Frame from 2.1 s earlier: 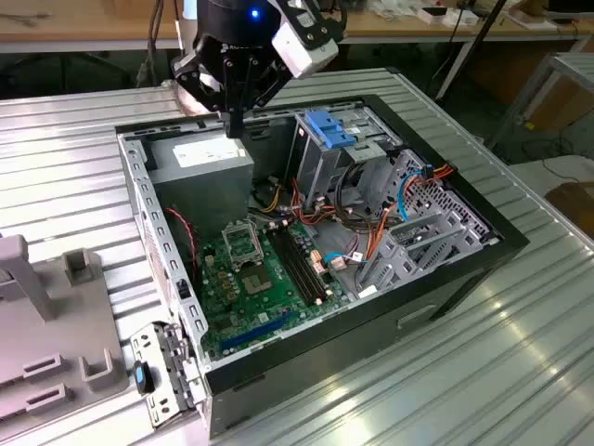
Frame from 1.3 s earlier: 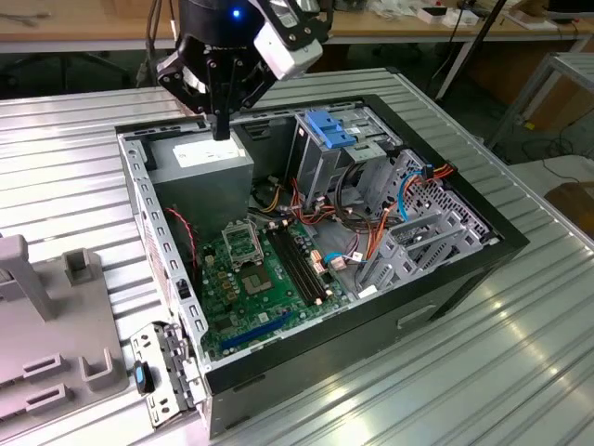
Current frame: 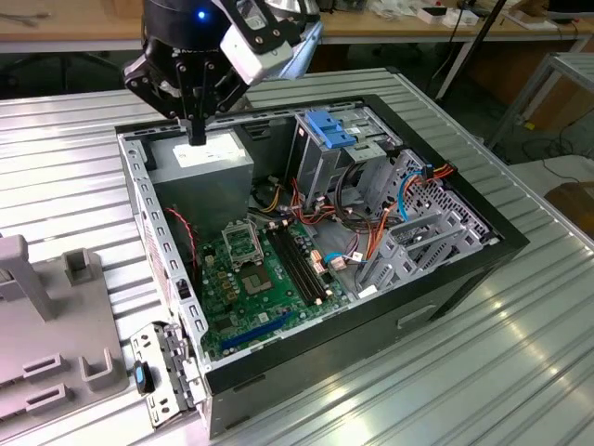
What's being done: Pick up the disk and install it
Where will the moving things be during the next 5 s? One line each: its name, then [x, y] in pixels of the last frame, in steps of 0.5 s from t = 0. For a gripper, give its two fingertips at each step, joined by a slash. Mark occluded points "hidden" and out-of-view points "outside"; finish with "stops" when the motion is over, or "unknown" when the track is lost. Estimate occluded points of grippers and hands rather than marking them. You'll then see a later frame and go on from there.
gripper: [201, 141]/[201, 141] [192, 143]/[191, 143] [184, 145]/[183, 145] [177, 146]/[177, 146] [169, 148]/[169, 148] [162, 150]/[161, 150] [155, 151]/[155, 151] [148, 153]/[148, 153] [140, 155]/[140, 155] [135, 156]/[134, 156] [128, 158]/[127, 158]

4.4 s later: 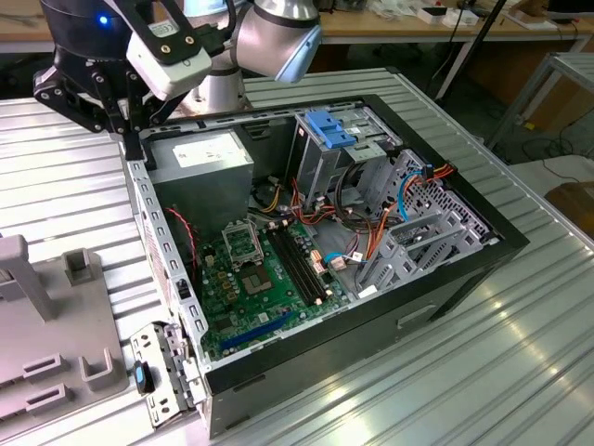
gripper: [136, 156]/[135, 156] [129, 158]/[128, 158] [123, 159]/[123, 159] [118, 161]/[117, 161] [112, 162]/[111, 162] [104, 164]/[104, 164] [99, 166]/[98, 166] [90, 168]/[89, 168] [68, 171]/[67, 171] [49, 174]/[48, 174] [30, 177]/[29, 177]

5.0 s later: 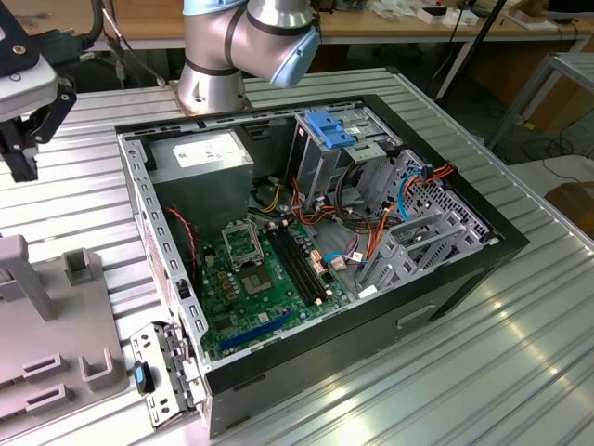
gripper: [30, 177]/[29, 177] [18, 179]/[18, 179] [5, 181]/[4, 181] outside outside outside outside outside outside outside outside

